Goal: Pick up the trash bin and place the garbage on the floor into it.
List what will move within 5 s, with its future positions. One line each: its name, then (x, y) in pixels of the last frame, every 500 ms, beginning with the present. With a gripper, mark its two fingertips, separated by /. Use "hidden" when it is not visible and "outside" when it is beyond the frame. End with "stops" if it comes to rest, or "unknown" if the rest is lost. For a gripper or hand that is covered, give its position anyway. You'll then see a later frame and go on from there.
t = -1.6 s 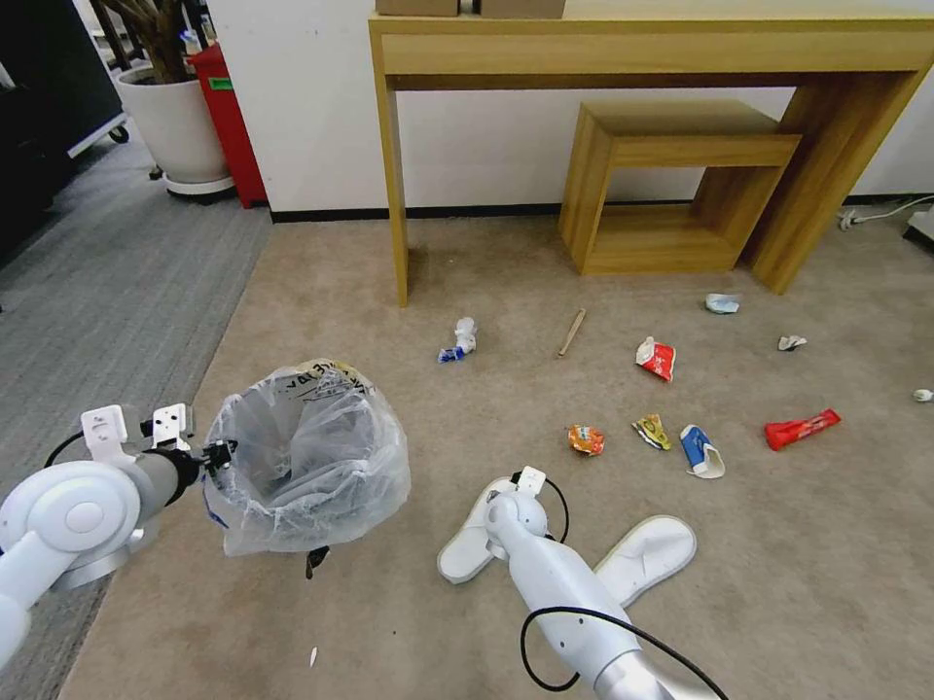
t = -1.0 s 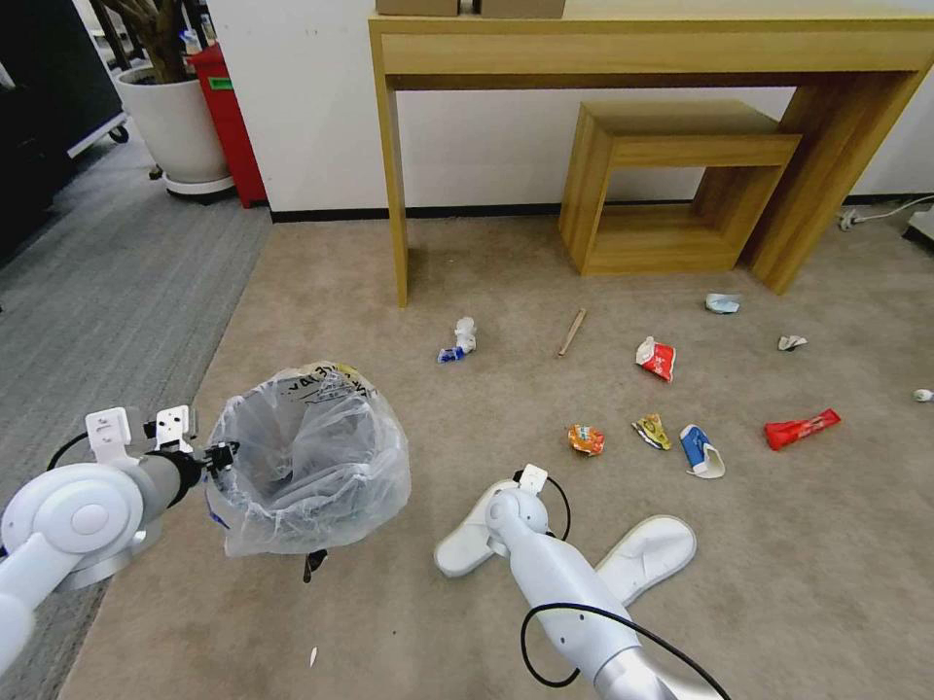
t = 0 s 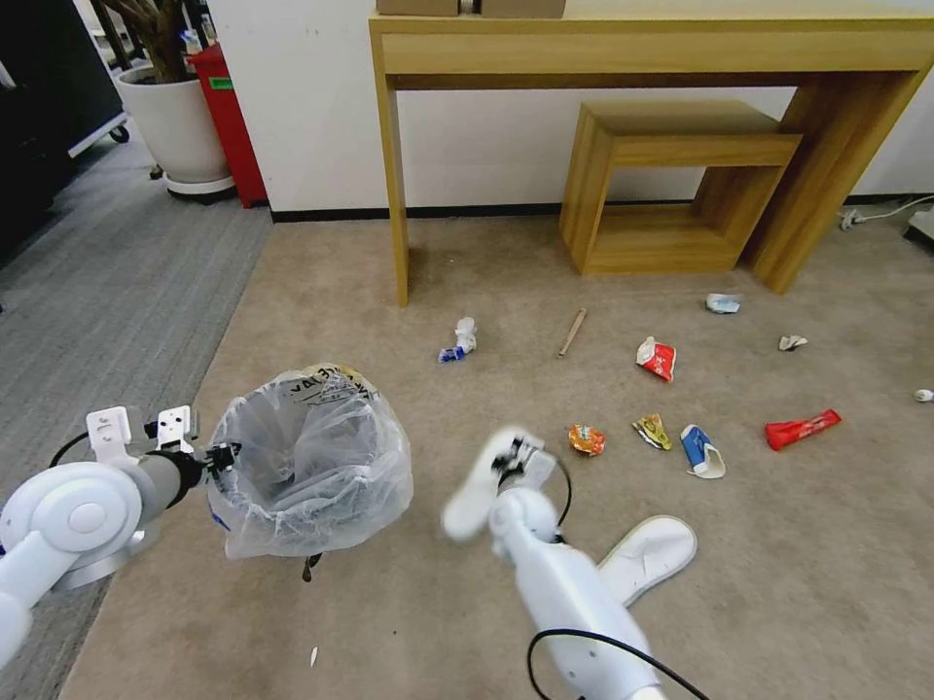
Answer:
trash bin with plastic liner: (309, 464) (314, 474) (317, 480) (317, 480) (317, 480) (317, 480) (323, 483) (331, 492) (332, 496) (332, 499) (332, 504)
white slipper: (486, 483) (443, 362) (374, 336) (310, 414) (314, 440) (315, 445) (321, 448) (330, 458) (330, 462) stops
robot's left gripper: (238, 450)/(239, 450) (244, 461)/(244, 461) (246, 467)/(246, 466) (247, 468)/(247, 468) (247, 467)/(248, 467) (247, 466)/(247, 466) (252, 467)/(252, 467) (261, 477)/(261, 477) (261, 479)/(262, 479) (261, 481)/(262, 481) (262, 488)/(263, 488)
robot's right gripper: (514, 453)/(514, 452) (536, 269)/(536, 269) (398, 314)/(398, 314) (343, 365)/(343, 365) (356, 375)/(342, 372) (385, 359)/(349, 343) (527, 339)/(489, 313) (664, 415)/(622, 380) (721, 496)/(678, 454) (739, 534)/(696, 491) (689, 556)/(652, 513)

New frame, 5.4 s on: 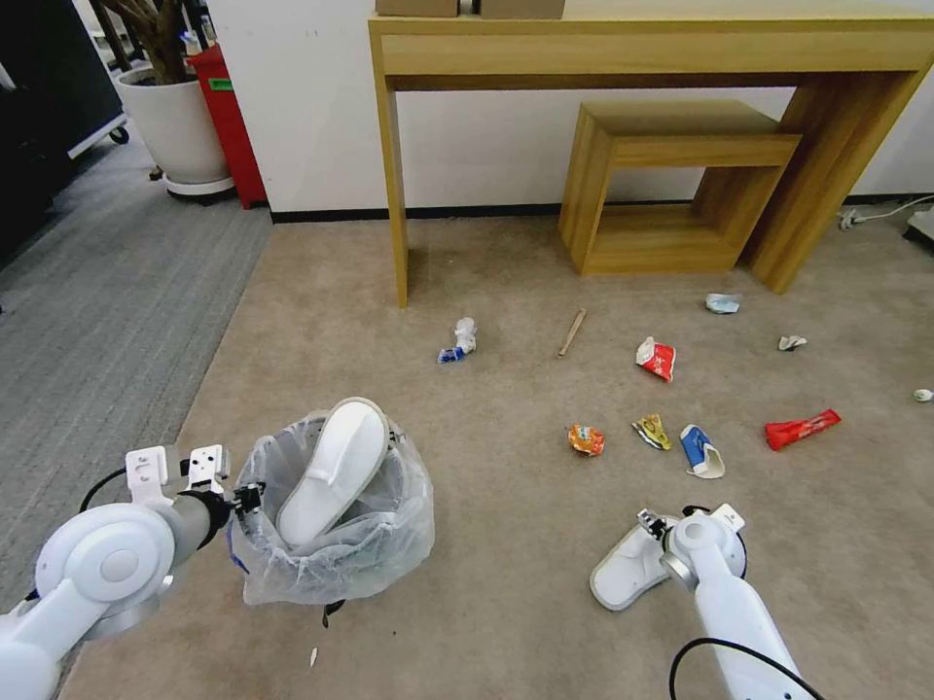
white slipper: (644, 561) (644, 561) (644, 561) (618, 481) (591, 401) (555, 339) (478, 347) (408, 359) (361, 404) (338, 429) (335, 433)
robot's right gripper: (682, 563)/(646, 520) (673, 556)/(653, 532) (673, 554)/(665, 545) (678, 543)/(678, 543) (659, 372)/(659, 372) (583, 329)/(582, 329) (504, 330)/(504, 330) (421, 337)/(421, 337) (368, 380)/(368, 380) (345, 404)/(345, 404) (359, 408)/(346, 399)

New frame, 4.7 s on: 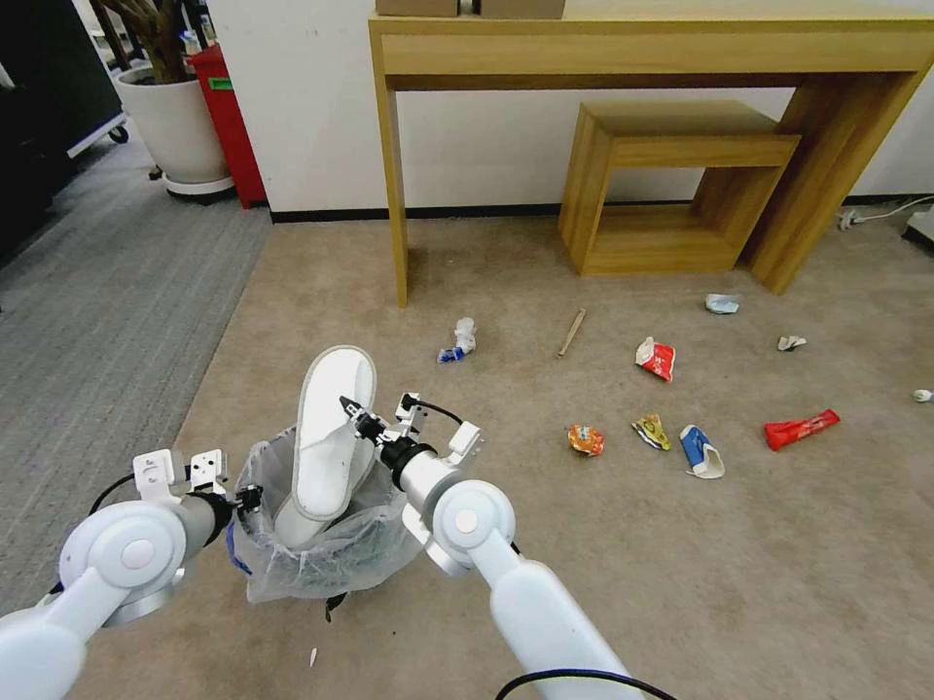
trash bin with plastic liner: (330, 509) (329, 509) (328, 509) (325, 509) (323, 504) (323, 497) (317, 490) (324, 484) (328, 481) (328, 475) (335, 480)
white slipper: (327, 477) (326, 477) (325, 477) (322, 477) (320, 472) (318, 465) (317, 459) (324, 456) (326, 450) stops
white slipper: (333, 432) (336, 433) (337, 436) (328, 444) (323, 441) (320, 435) (320, 430) (327, 427) stops
robot's left gripper: (260, 493)/(260, 493) (259, 492)/(259, 492) (258, 492)/(258, 491) (253, 495)/(254, 495) (250, 490)/(250, 490) (249, 487)/(250, 486) (248, 474)/(248, 474) (254, 468)/(255, 468) stops
robot's right gripper: (345, 401)/(344, 400) (364, 411)/(342, 395) (374, 410)/(336, 384) (368, 390)/(327, 363) (444, 298)/(407, 267) (583, 266)/(544, 244) (638, 351)/(593, 330) (638, 371)/(591, 353) (643, 369)/(595, 353) (641, 367)/(594, 351) (653, 369)/(605, 353)

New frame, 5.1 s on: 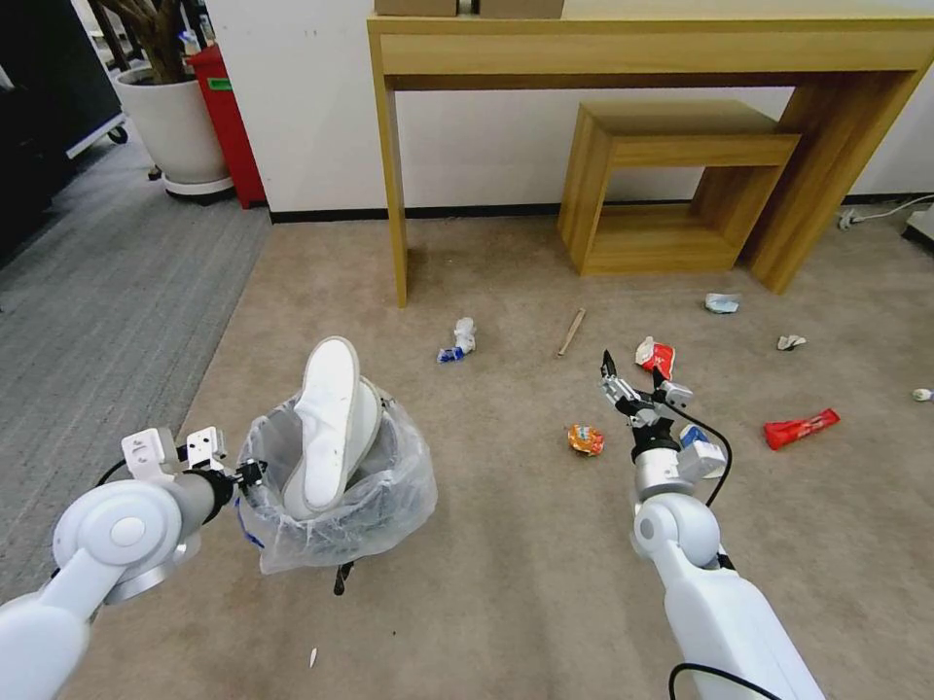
trash bin with plastic liner: (337, 481) (344, 488) (350, 491) (352, 491) (353, 493) (352, 493) (340, 487) (328, 481) (320, 481) stops
white slipper: (333, 449) (342, 455) (348, 458) (349, 458) (350, 459) (349, 458) (338, 454) (327, 449) (319, 449) stops
white slipper: (327, 423) (337, 428) (344, 432) (344, 432) (346, 433) (344, 433) (335, 428) (325, 423) (317, 424) stops
crushed plastic bottle with blue label: (460, 343) (460, 343) (460, 343) (460, 347) (461, 376) (466, 440) stops
robot's left gripper: (265, 468)/(265, 467) (275, 474)/(275, 473) (278, 473)/(278, 473) (277, 474)/(277, 474) (278, 477)/(278, 477) (277, 476)/(277, 476) (269, 472)/(269, 472) (255, 464)/(255, 464) (244, 463)/(244, 463) stops
robot's right gripper: (657, 367)/(608, 353) (700, 380)/(643, 366) (689, 406)/(630, 395) (677, 405)/(620, 395) (677, 404)/(620, 392) (678, 399)/(622, 388) (690, 397)/(634, 382) (669, 367)/(618, 348) (573, 368)/(527, 350) (526, 367)/(480, 352) (530, 363)/(485, 349)

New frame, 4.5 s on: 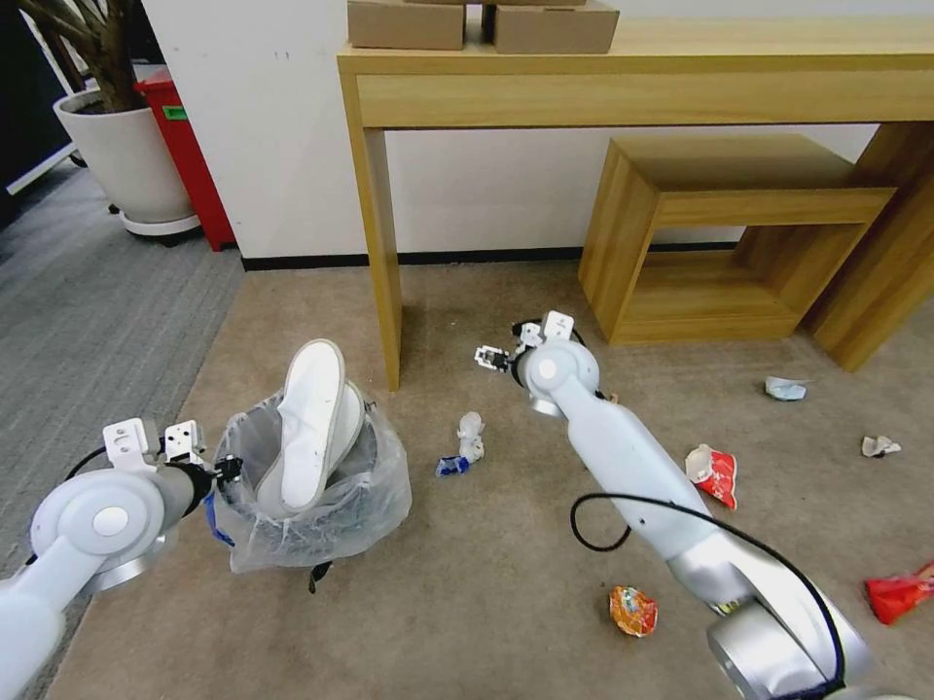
trash bin with plastic liner: (312, 480) (315, 480) (317, 480) (320, 480) (333, 486) (340, 494) stops
white slipper: (311, 449) (313, 449) (316, 448) (318, 448) (330, 456) (338, 464) stops
white slipper: (309, 424) (312, 424) (314, 423) (317, 423) (329, 432) (336, 440) stops
crushed plastic bottle with blue label: (464, 448) (464, 448) (464, 448) (464, 448) (464, 448) (464, 448) (464, 451) (466, 468) (466, 468) (466, 468) (465, 511)
robot's left gripper: (240, 465)/(240, 465) (242, 464)/(242, 463) (244, 465)/(244, 465) (248, 465)/(248, 465) (261, 473)/(262, 473) (267, 481)/(267, 481) stops
robot's right gripper: (526, 367)/(480, 352) (530, 363)/(485, 349) (515, 356)/(471, 343) (554, 269)/(503, 264) (729, 287)/(656, 294) (748, 359)/(670, 361) (726, 374)/(652, 375) (709, 367)/(637, 369) (704, 366)/(633, 366) (693, 374)/(623, 376) (683, 371)/(614, 375)

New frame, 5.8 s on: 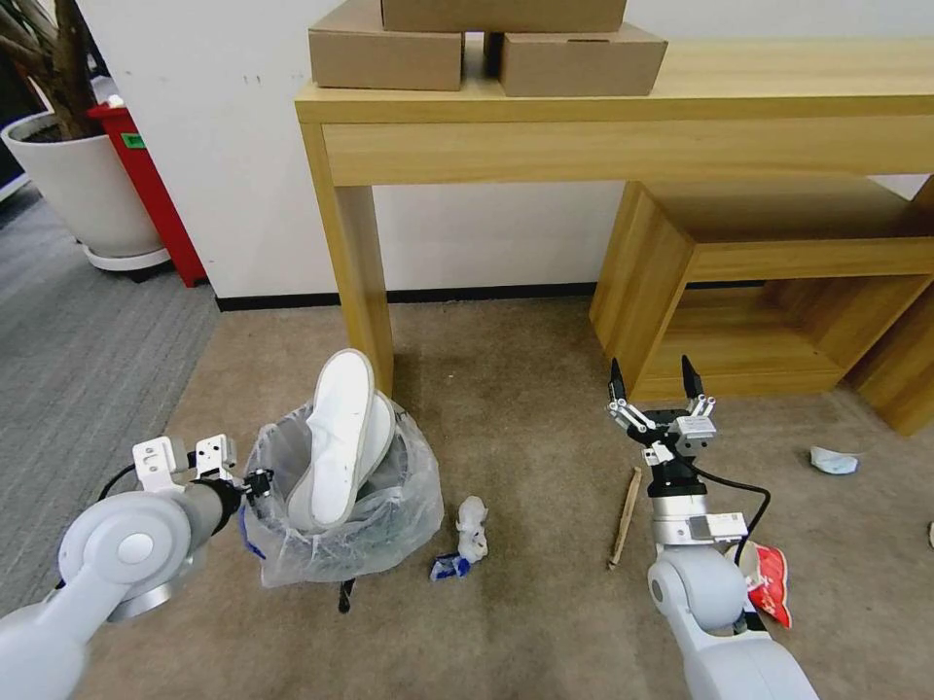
trash bin with plastic liner: (343, 493) (338, 494) (320, 497) (307, 496) (301, 495) (301, 497) (303, 501) (304, 502) stops
white slipper: (341, 461) (335, 463) (316, 464) (302, 462) (297, 460) (297, 463) (299, 467) (300, 468) stops
white slipper: (340, 437) (335, 440) (316, 440) (302, 439) (296, 437) (296, 440) (299, 444) (300, 445) (304, 446) stops
robot's left gripper: (271, 476)/(271, 476) (265, 479)/(265, 479) (244, 482)/(244, 482) (225, 481)/(226, 481) (223, 482)/(223, 482) (227, 484)/(227, 484) (228, 489)/(228, 489) (230, 490)/(230, 490) (232, 489)/(233, 489) (236, 491)/(237, 491) (239, 495)/(239, 494)
robot's right gripper: (685, 360)/(615, 363) (654, 357)/(593, 353) (559, 408)/(511, 394) (532, 453)/(481, 450) (513, 483)/(463, 489) (517, 511)/(467, 517) (518, 523)/(469, 529) (502, 526)/(454, 531) (504, 530)/(457, 535) (488, 534)/(465, 536) (478, 515)/(478, 515)

